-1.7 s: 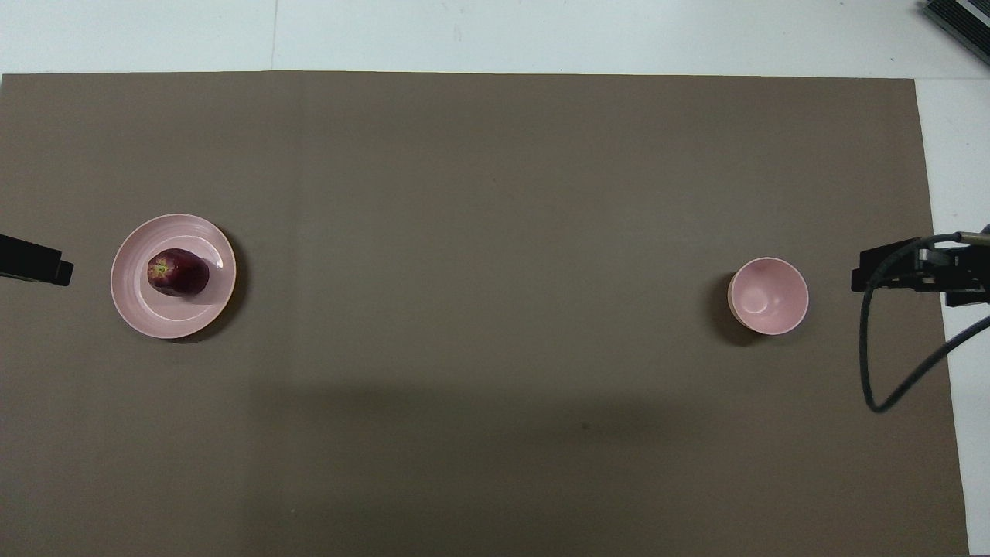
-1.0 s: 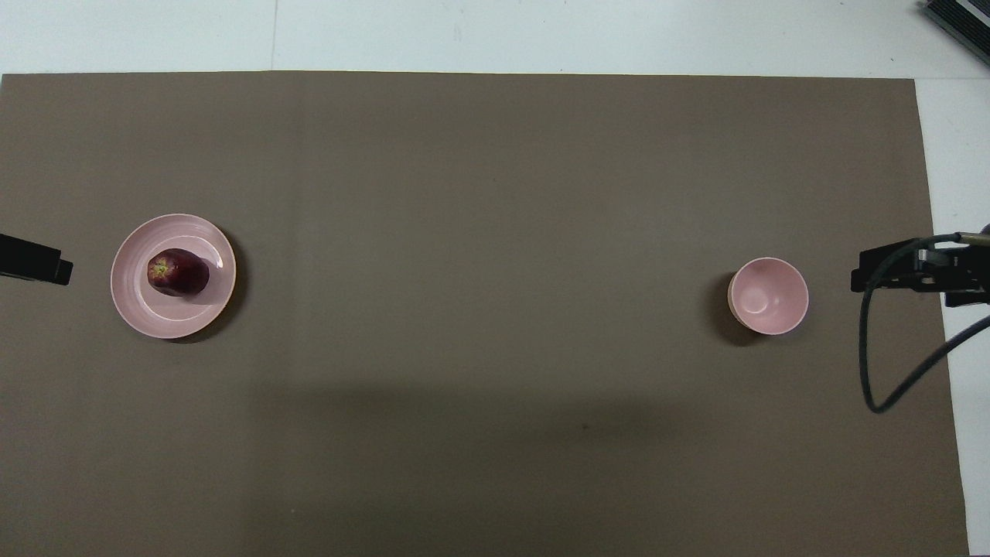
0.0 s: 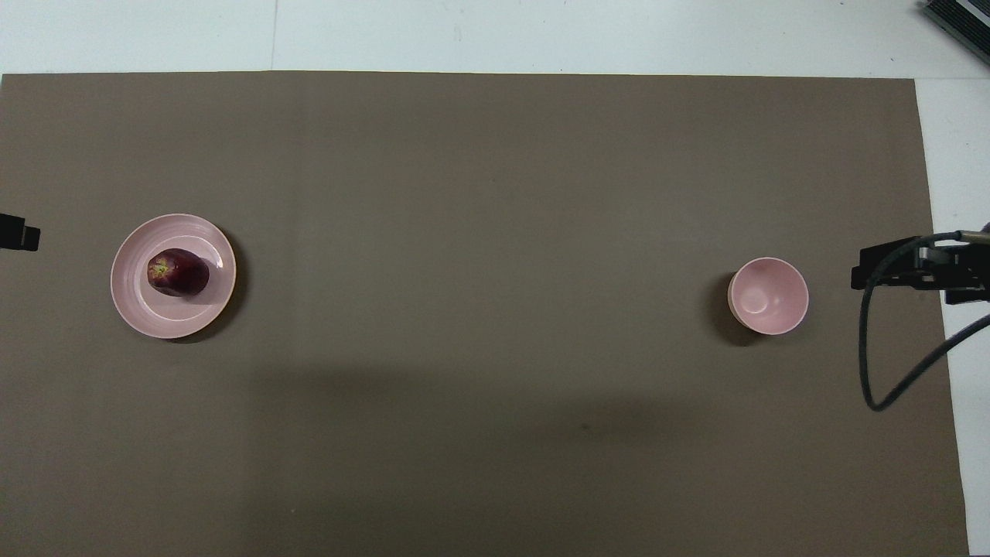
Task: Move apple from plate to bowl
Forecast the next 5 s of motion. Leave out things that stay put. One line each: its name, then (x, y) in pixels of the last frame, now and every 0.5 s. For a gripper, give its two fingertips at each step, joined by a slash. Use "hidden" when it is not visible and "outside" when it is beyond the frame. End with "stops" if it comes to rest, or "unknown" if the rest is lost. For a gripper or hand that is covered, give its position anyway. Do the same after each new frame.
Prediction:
dark red apple: (178, 272) (178, 272) (178, 272) (178, 272) (176, 272) (166, 265) (160, 252) (209, 249) (271, 249) (332, 257) (391, 259)
robot's left gripper: (25, 237)/outside (64, 230)/outside (128, 258)/(62, 245) (172, 262)/(116, 250) (189, 275)/(135, 263) (183, 271)/(146, 262) (166, 254)/(127, 246) (216, 246)/(186, 245) (271, 242)/(250, 245) (336, 252)/(318, 254) (393, 252)/(370, 255)
robot's right gripper: (946, 294)/(858, 279) (946, 292)/(858, 278) (945, 292)/(857, 278) (944, 292)/(857, 278) (944, 292)/(857, 278) (942, 292)/(855, 278) (942, 289)/(855, 275) (935, 287)/(848, 273) (822, 298)/(749, 269) (597, 289)/(564, 219) (483, 264)/(484, 188)

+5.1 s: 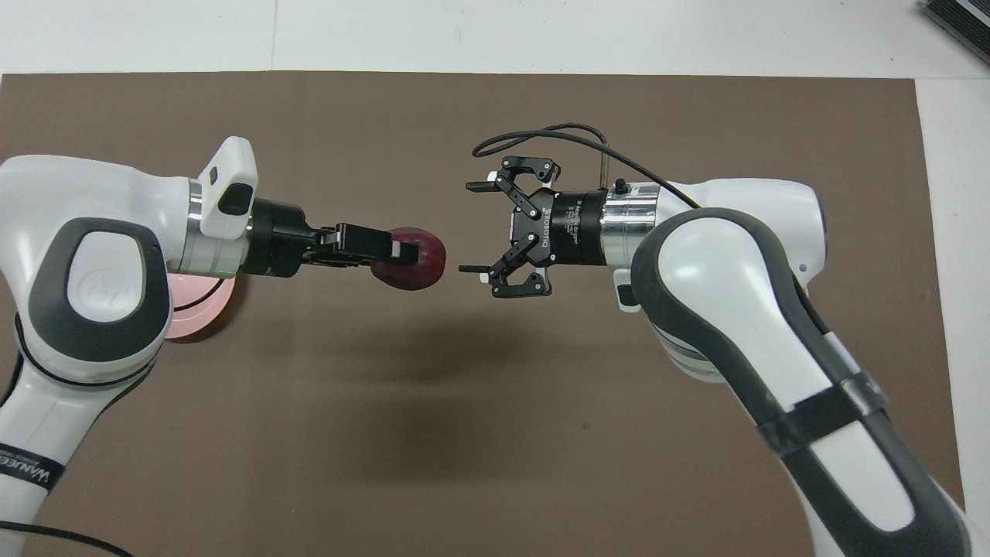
dark red apple: (408, 258) (426, 239) (450, 248) (450, 249) (465, 245) (507, 241) (614, 257) (731, 287) (779, 301) (770, 298) (762, 295)
robot's left gripper: (411, 251)/(386, 256) (434, 230)/(406, 239) (457, 236)/(428, 247) (458, 236)/(427, 246) (478, 225)/(426, 232) (474, 227)/(420, 233) (409, 245)/(350, 238) (326, 246)/(264, 235) (293, 241)/(230, 232) (238, 213)/(163, 205) (158, 218)/(68, 208)
robot's right gripper: (465, 266)/(470, 191) (449, 277)/(457, 206) (438, 275)/(444, 219) (439, 275)/(443, 220) (452, 273)/(452, 221) (500, 264)/(494, 214) (611, 264)/(588, 228) (756, 288)/(721, 271) (792, 303)/(755, 291) (786, 304)/(748, 291) (810, 281)/(754, 267)

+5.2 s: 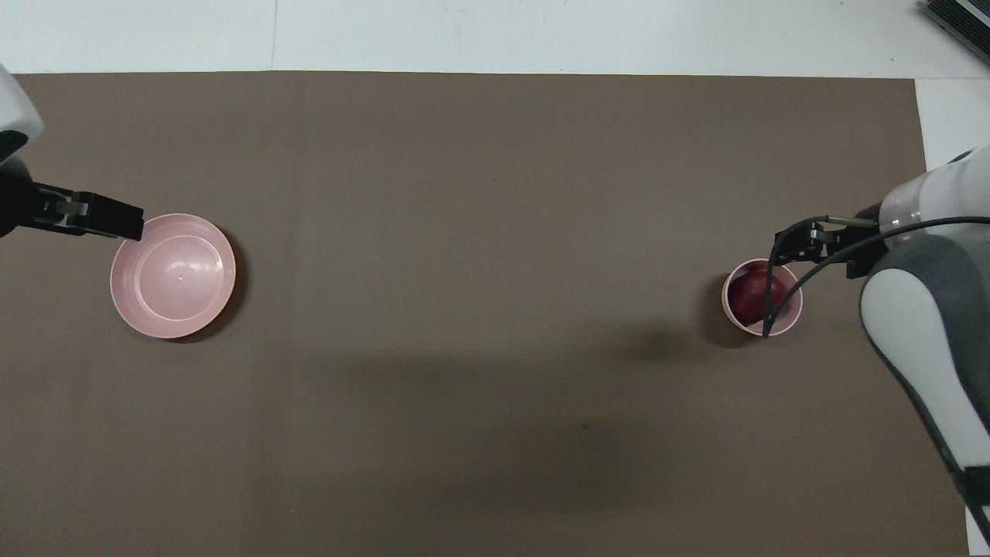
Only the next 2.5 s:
robot's left gripper: (131, 229)/(33, 217) (115, 244)/(17, 233) (104, 241)/(6, 233) stops
robot's right gripper: (847, 270)/(779, 258) outside/(899, 284) (984, 305)/(893, 290) stops

